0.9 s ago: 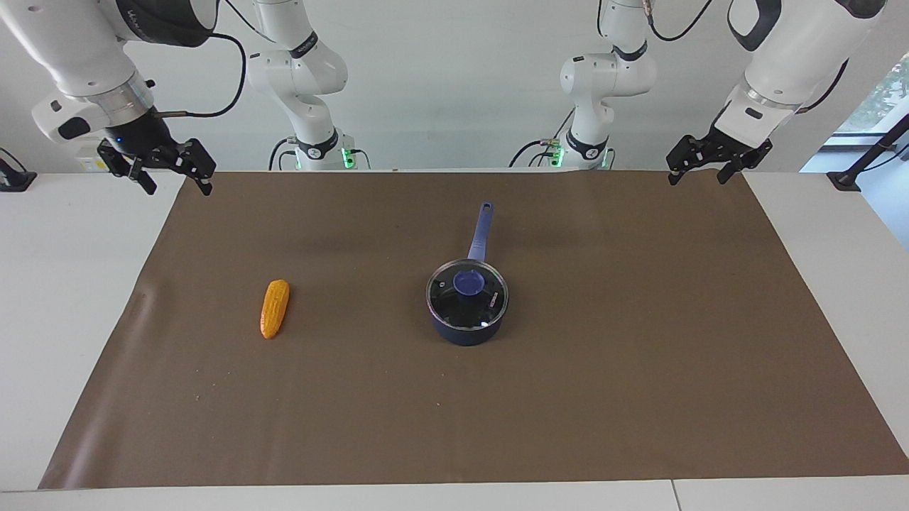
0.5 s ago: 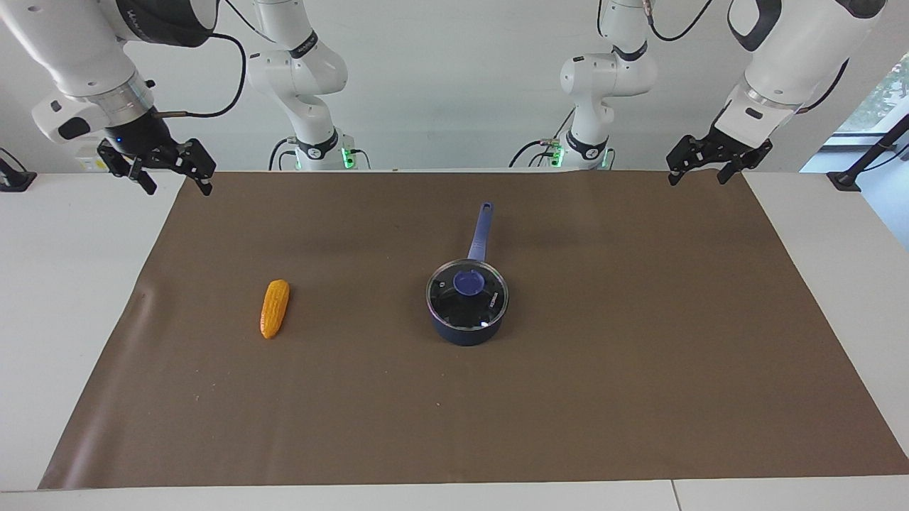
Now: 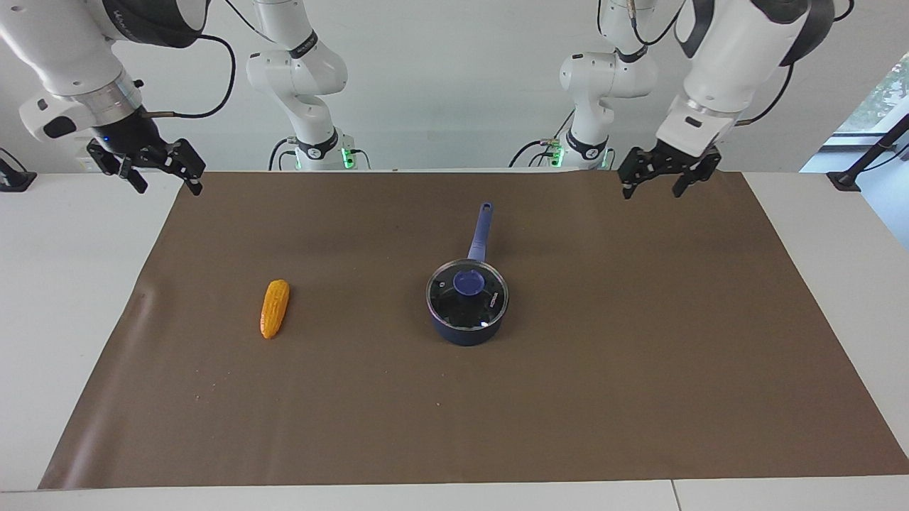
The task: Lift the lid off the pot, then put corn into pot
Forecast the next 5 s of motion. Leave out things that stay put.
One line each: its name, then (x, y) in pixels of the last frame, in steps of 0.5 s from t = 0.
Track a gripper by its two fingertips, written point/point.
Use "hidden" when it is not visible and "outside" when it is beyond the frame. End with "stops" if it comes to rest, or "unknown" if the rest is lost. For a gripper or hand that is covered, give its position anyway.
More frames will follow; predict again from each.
glass lid with blue knob: (467, 292) (467, 292) (467, 292) (467, 292) (467, 292) (467, 292) (467, 292) (467, 292) (468, 292) (480, 287) (549, 274)
robot's left gripper: (631, 195)/(677, 193) (498, 263)/(542, 260) (454, 273)/(496, 273) (451, 282)/(493, 282) (451, 286)/(493, 286) (449, 286)/(491, 287) (446, 287)/(485, 288) (453, 290)/(482, 291) (453, 290)/(482, 291) (459, 280)/(490, 281) (532, 264)/(564, 262)
robot's right gripper: (145, 190)/(196, 192) (147, 190)/(198, 192) (147, 190)/(198, 192) (153, 195)/(205, 196) (181, 255)/(231, 255) (227, 302)/(270, 301) (239, 316)/(280, 315) (247, 314)/(287, 313) (257, 314)/(287, 312) (268, 314)/(284, 313) (275, 309)/(294, 307)

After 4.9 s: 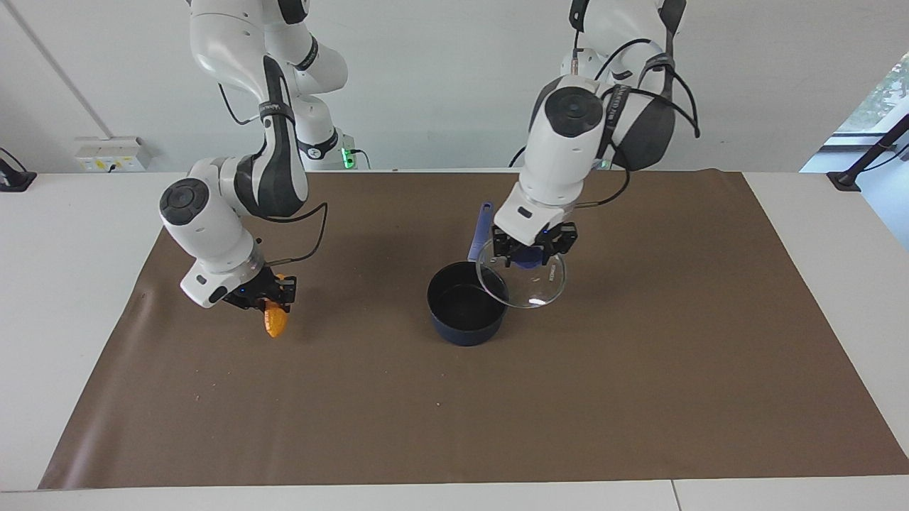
yellow corn cob: (276, 307) (352, 299) (433, 293) (463, 300) (463, 307) stops
glass lid with blue knob: (521, 271) (651, 285) (690, 287) (697, 290) (689, 294) stops
robot's left gripper: (506, 264)/(538, 262) (647, 282)/(679, 279) (701, 288)/(730, 286) (694, 287)/(720, 286) (683, 293)/(709, 292) (682, 293)/(708, 293) (682, 294)/(708, 294) (683, 293)/(723, 295) (679, 247)/(725, 247) (675, 206)/(720, 204) (673, 201)/(720, 200)
robot's right gripper: (268, 312)/(286, 310) (347, 299)/(366, 298) (444, 286)/(463, 287) (456, 304)/(474, 305) (454, 306)/(473, 307) (404, 304)/(447, 308) (235, 259)/(285, 263) (170, 204)/(222, 206) (168, 212)/(219, 215) (168, 209)/(218, 212) (149, 209)/(200, 212)

